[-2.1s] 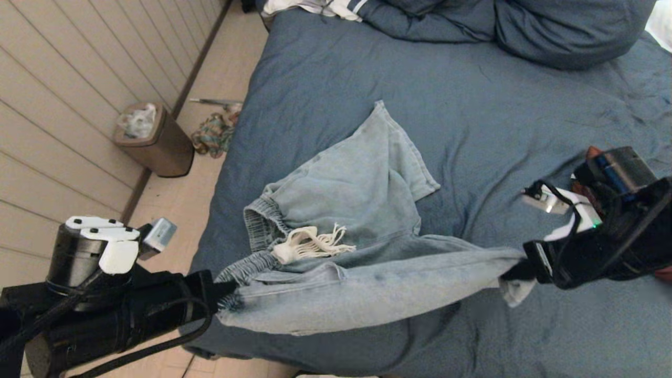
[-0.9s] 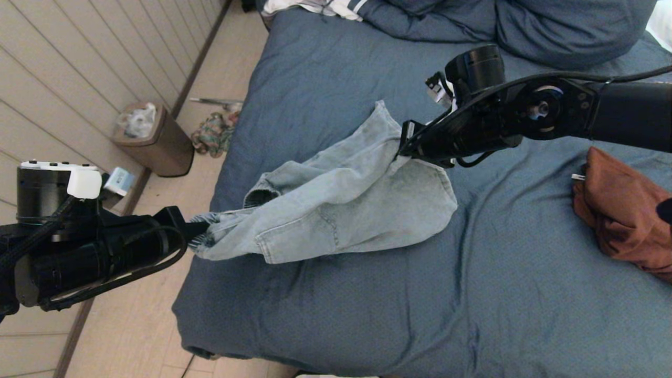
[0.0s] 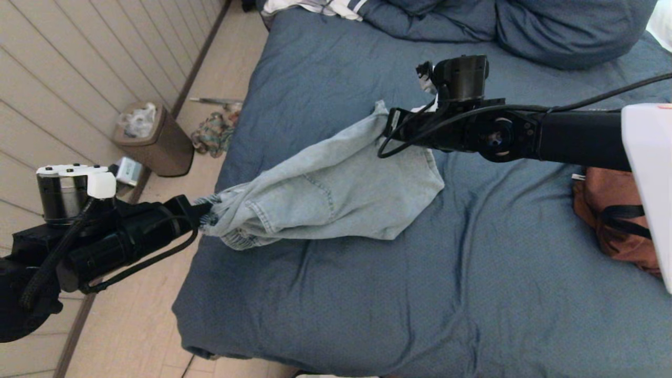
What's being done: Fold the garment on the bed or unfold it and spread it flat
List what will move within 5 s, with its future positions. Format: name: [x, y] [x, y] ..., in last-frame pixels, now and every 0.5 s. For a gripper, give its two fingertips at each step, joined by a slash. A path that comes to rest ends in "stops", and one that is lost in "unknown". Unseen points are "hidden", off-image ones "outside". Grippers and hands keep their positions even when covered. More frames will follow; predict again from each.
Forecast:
robot's left gripper: [203, 208]/[207, 207] [199, 218]/[222, 205] [194, 214]/[226, 197] [166, 209]/[204, 189] [142, 207]/[180, 186] [161, 217]/[162, 216] [170, 219]/[171, 218] stops
robot's right gripper: [385, 125]/[387, 126] [377, 120]/[401, 126] [382, 109]/[416, 119] [388, 114]/[426, 125] [392, 119]/[428, 129] [413, 126]/[415, 127] [414, 136]/[424, 138] [400, 144]/[427, 148] [394, 153]/[426, 157] [398, 160]/[412, 162] [406, 163]/[410, 164]

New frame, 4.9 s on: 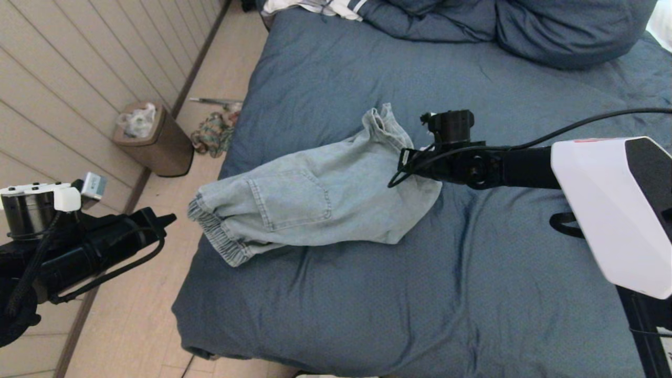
light blue denim shorts: [328, 194] [344, 194] [397, 192] [462, 190] [454, 191] [424, 190] [399, 197] [379, 202] [369, 208] [370, 221] [370, 228]
robot's right gripper: [402, 163]/[405, 163] [442, 158]/[447, 159] [499, 157]/[503, 158] [564, 160]/[569, 161] [530, 140]/[535, 141] [443, 137]/[448, 138] [388, 170]/[393, 171] [326, 175]/[331, 175] [309, 206]/[317, 205] [293, 212]/[331, 205] [338, 186]/[356, 185]

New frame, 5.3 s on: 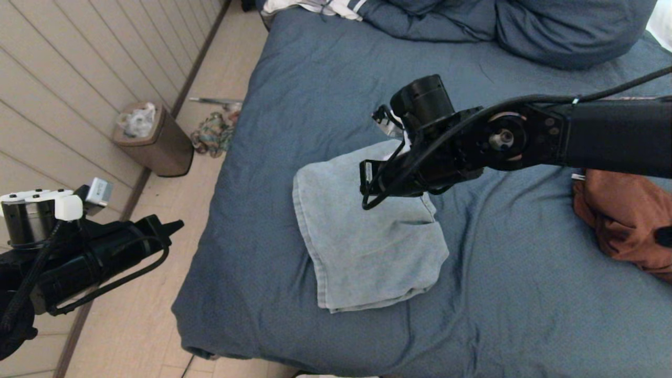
robot's left gripper: [179, 224]/[180, 223] [179, 224]/[180, 224] [182, 226]/[183, 226] [183, 226]/[184, 226] [174, 218]/[175, 217] [111, 223]/[112, 223] [24, 338]/[25, 338] outside outside outside outside
robot's right gripper: [360, 190]/[362, 190] [363, 209]/[364, 209] [371, 226]/[372, 226] [378, 196]/[380, 196] [404, 143]/[406, 144] [543, 144]/[545, 145] outside outside outside outside outside

